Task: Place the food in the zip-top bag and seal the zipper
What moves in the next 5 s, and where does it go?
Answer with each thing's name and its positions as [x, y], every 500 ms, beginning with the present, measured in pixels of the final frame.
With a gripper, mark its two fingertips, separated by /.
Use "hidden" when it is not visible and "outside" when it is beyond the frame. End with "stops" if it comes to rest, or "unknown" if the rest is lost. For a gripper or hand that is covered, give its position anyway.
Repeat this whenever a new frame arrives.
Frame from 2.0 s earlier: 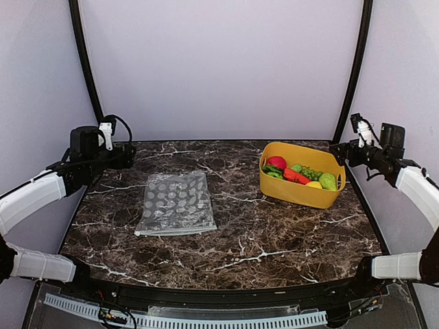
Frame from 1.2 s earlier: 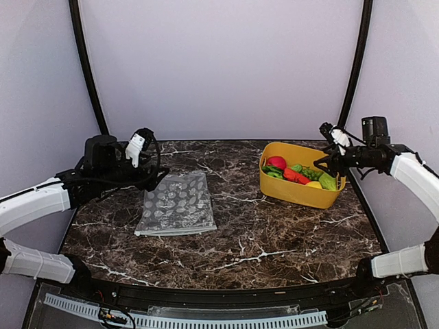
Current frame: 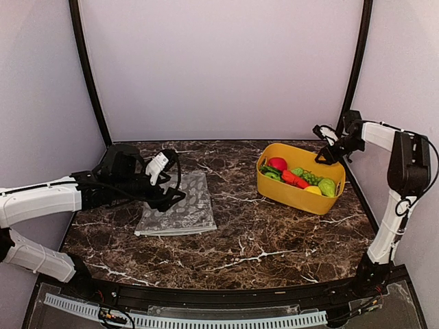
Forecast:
clear dotted zip-top bag: [176, 204] [176, 204] [176, 204] [176, 204] [178, 198] [192, 183] [207, 167] [215, 151] [210, 147] [204, 151] [203, 152]
yellow plastic basket: [300, 178] [290, 194] stops
orange carrot with green leaves: [290, 178] [281, 188] stops
yellow lemon: [312, 193] [286, 213] [281, 216] stops
red tomato: [289, 186] [272, 198] [269, 200] stops
green apple: [272, 179] [261, 182] stops
red apple: [277, 166] [282, 174] stops
bumpy green cucumber: [294, 173] [290, 188] [288, 192] stops
bunch of green grapes: [312, 179] [306, 203] [303, 208] stops
light green cabbage: [327, 188] [308, 215] [302, 220] stops
robot's left gripper: [171, 179]/[185, 196] [183, 198]/[193, 218] [182, 209]/[187, 235] [180, 221]/[181, 238] [177, 223]/[178, 227] [189, 192]/[189, 192] [205, 166]/[205, 167] [209, 147]/[209, 147] [192, 150]/[205, 149] [187, 150]/[210, 146] [186, 154]/[208, 151]
robot's right gripper: [316, 161]/[321, 156] [317, 187]/[323, 183] [315, 187]/[320, 181] [311, 186]/[316, 180] [311, 188]/[316, 181] [309, 170]/[313, 162] [255, 152]/[258, 145] [221, 152]/[228, 147] [219, 140]/[220, 140] [208, 144]/[209, 144] [208, 145]/[208, 144]

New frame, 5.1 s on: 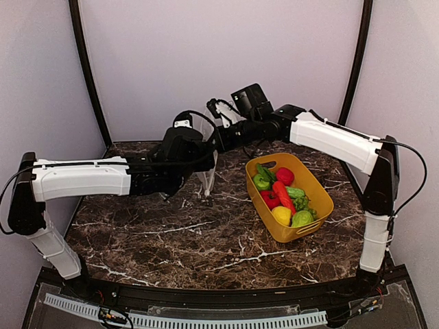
clear dotted zip-top bag: [203, 152] [205, 151] [203, 153] [182, 162] [174, 163] [198, 189] [202, 184] [202, 182] [210, 173] [221, 167] [221, 163]
orange carrot with green leaves: [280, 191] [280, 191] [280, 191] [280, 191] [280, 191] [280, 191] [280, 191] [281, 186] [281, 143] [258, 102] [233, 95]
robot's left gripper: [188, 149]/[210, 147] [189, 142]/[191, 142] [181, 142]/[182, 142] [170, 140]/[171, 140] [175, 150]/[176, 150] [206, 174]/[207, 174] [205, 170]/[206, 170] [206, 165]/[206, 165] [213, 160]/[213, 160] [215, 145]/[215, 145] [216, 140]/[216, 139]
robot's right gripper: [208, 145]/[208, 145] [218, 147]/[218, 147] [233, 138]/[233, 138] [227, 136]/[234, 128] [278, 157]/[284, 153] [278, 183]/[285, 180] [275, 186]/[283, 184] [277, 184]/[282, 182] [278, 126]/[282, 124] [256, 92]/[257, 91] [236, 80]/[236, 79]

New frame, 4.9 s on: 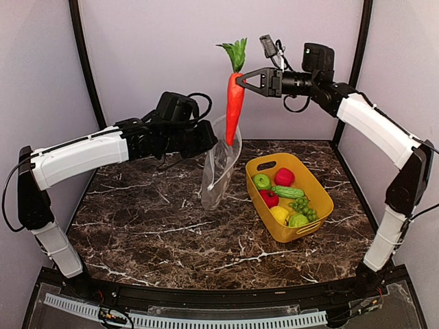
clear dotted zip-top bag: [220, 162] [222, 166] [205, 160] [194, 164] [176, 160] [183, 183] [194, 194] stops
orange carrot with green leaves: [235, 93] [226, 106] [207, 165] [196, 178] [176, 175] [179, 196] [186, 203] [185, 204] [182, 203] stops
robot's left gripper: [215, 140]/[216, 140] [211, 143]/[211, 143] [198, 139]/[198, 139] [184, 138]/[184, 138] [160, 127]/[161, 127] [191, 169]/[191, 169] [199, 171]/[200, 171] [200, 172]/[200, 172] [200, 167]/[201, 167] [204, 165]/[204, 165] [204, 165]/[204, 165]
robot's right gripper: [237, 82]/[237, 81] [227, 95]/[229, 94] [213, 131]/[221, 128] [252, 105]/[260, 101] [273, 151]/[281, 144] [283, 183]/[288, 173] [285, 199]/[288, 186] [282, 219]/[282, 204] [283, 219]/[285, 201] [281, 225]/[284, 208] [281, 222]/[283, 208]

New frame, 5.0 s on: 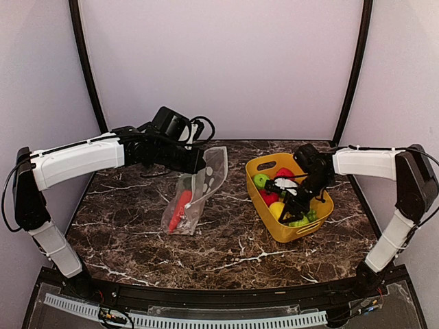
clear dotted zip-top bag: [195, 191] [195, 192] [197, 190] [202, 188] [203, 187] [204, 183] [205, 185] [204, 185] [194, 185] stops
orange carrot with green leaves: [181, 203] [181, 203] [185, 203] [197, 200] [203, 197] [199, 199] [193, 203] stops
yellow lemon: [279, 212] [275, 184] [253, 151] [225, 141] [220, 146] [220, 152] [218, 179] [183, 217] stops
robot's left gripper: [204, 165]/[204, 165] [204, 167]/[204, 167] [206, 165]/[206, 165] [208, 163]/[208, 163] [207, 156]/[208, 156] [205, 155]/[206, 155] [205, 156]/[205, 156] [202, 160]/[202, 160] [190, 158]/[190, 158] stops
robot's right gripper: [281, 221]/[284, 208] [280, 193]/[283, 178] [254, 160]/[255, 145] [225, 150]/[228, 139] [221, 157]/[224, 145] [220, 161]/[225, 149] [219, 172]/[225, 155] [244, 165]/[247, 143] [282, 162]/[290, 146] [291, 177]/[297, 163] [280, 195]/[285, 182]

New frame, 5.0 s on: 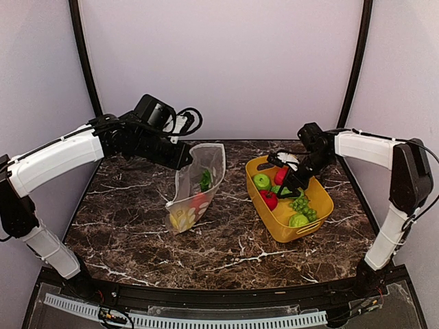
red tomato: [268, 201] [268, 201] [268, 201] [268, 201] [270, 194] [268, 173] [254, 148] [234, 145] [217, 155] [217, 164] [197, 203]
robot's right gripper: [278, 197]/[284, 183] [269, 203]/[274, 190] [266, 205]/[272, 193] [266, 205]/[271, 195] [270, 200]/[275, 190] [271, 178]/[276, 166] [256, 151]/[259, 139] [238, 147]/[237, 137] [221, 158]/[220, 149] [220, 165]/[223, 155] [220, 172]/[223, 158]

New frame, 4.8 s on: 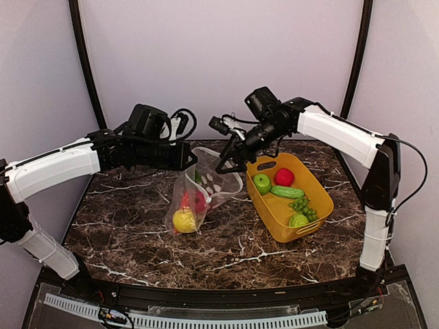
orange carrot with green leaves: [187, 202] [188, 203] [189, 205] [191, 207] [193, 209] [195, 211] stops
yellow lemon: [185, 221] [183, 221] [181, 223] [182, 225] [183, 227] [184, 229] [185, 229] [186, 230] stops
red tomato: [196, 202] [198, 204] [199, 205] [200, 206] [201, 207] [202, 208] [202, 208] [203, 208] [204, 208] stops
robot's left gripper: [196, 160]/[197, 160] [200, 163]/[201, 163] [201, 167]/[201, 167] [198, 168]/[199, 168] [190, 167]/[190, 167] [190, 162]/[190, 162] [189, 162]/[189, 162] [188, 164]/[189, 164] stops
robot's right gripper: [217, 172]/[221, 159] [232, 186]/[230, 172] [231, 205]/[228, 187] [222, 202]/[222, 201] [218, 196]/[218, 194] [229, 185]/[226, 171] [271, 157]/[273, 146] [268, 173]/[275, 161] [262, 177]/[270, 165] [257, 184]/[264, 173] [256, 187]/[263, 177]

